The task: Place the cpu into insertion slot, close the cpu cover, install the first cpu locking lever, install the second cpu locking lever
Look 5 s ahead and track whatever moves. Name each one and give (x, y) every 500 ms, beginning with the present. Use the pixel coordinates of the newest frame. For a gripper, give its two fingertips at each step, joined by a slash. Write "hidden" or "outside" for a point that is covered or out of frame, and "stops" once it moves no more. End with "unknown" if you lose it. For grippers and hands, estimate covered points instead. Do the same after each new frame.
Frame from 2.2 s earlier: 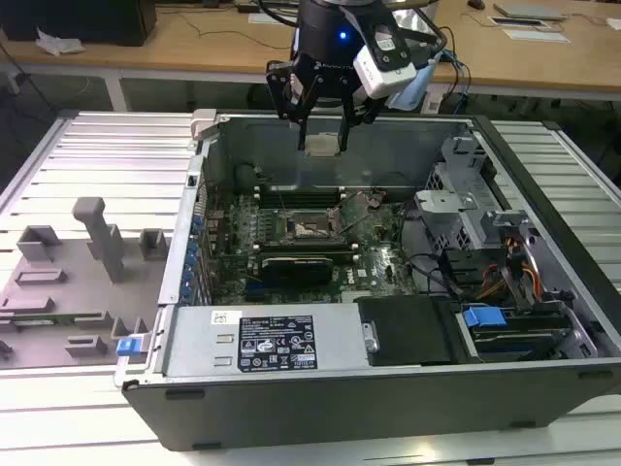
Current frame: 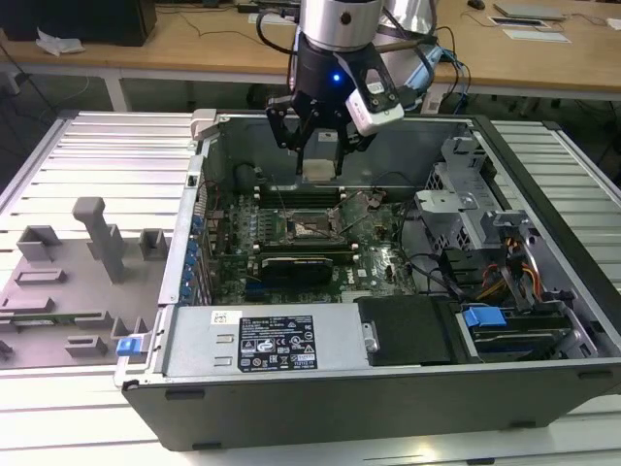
silver square CPU: (318, 170) (318, 174) (318, 177) (318, 180) (318, 184) (318, 187) (318, 190) (318, 193) (318, 196) (318, 199) (319, 202)
gripper: (335, 173)/(302, 172) (334, 177)/(302, 176) (335, 181)/(303, 177) (336, 185)/(305, 178) (336, 189)/(306, 180) (337, 193)/(308, 183) (337, 197)/(310, 185) (336, 201)/(312, 187) (336, 205)/(314, 189) (336, 209)/(317, 191) (335, 212)/(319, 193)

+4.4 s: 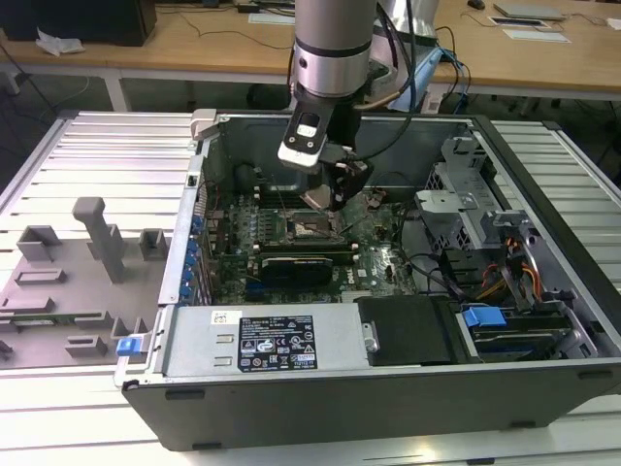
silver square CPU: (318, 198) (319, 201) (320, 204) (321, 207) (322, 209) stops
gripper: (336, 208)/(316, 191) (335, 212)/(319, 193) (333, 216)/(321, 196) (332, 219)/(323, 198) (331, 223)/(325, 202) (329, 225)/(326, 204) stops

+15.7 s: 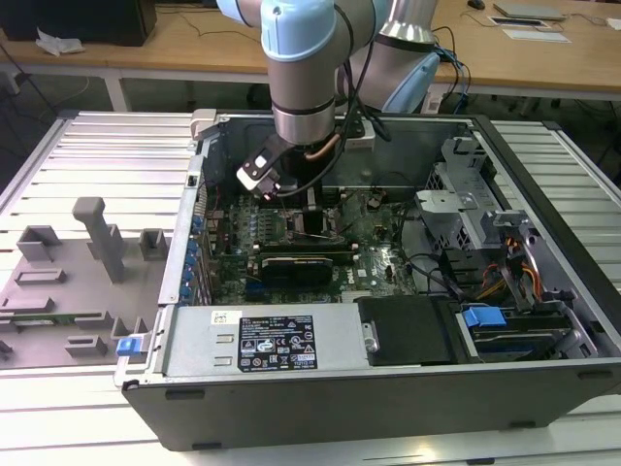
gripper: (314, 237)/(312, 214) (315, 233)/(312, 210) (315, 233)/(313, 210) (314, 227)/(313, 218) (314, 223)/(314, 223) (309, 223)/(309, 223) (311, 223)/(311, 223) (312, 224)/(312, 223) (312, 224)/(312, 224) (313, 223)/(312, 222) (313, 217)/(313, 217)

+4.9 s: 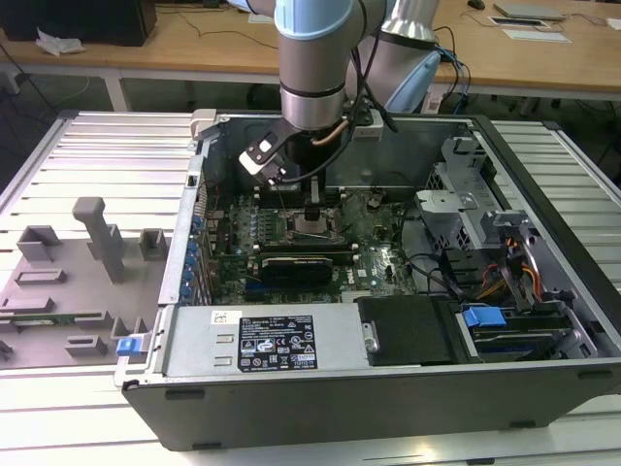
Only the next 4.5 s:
gripper: (313, 219)/(313, 219) (314, 211)/(314, 211) (315, 203)/(315, 202) (315, 197)/(315, 196) (315, 196)/(315, 196) (315, 196)/(315, 196) (315, 196)/(315, 196) (327, 196)/(327, 196) (334, 196)/(334, 196) (342, 196)/(342, 196)

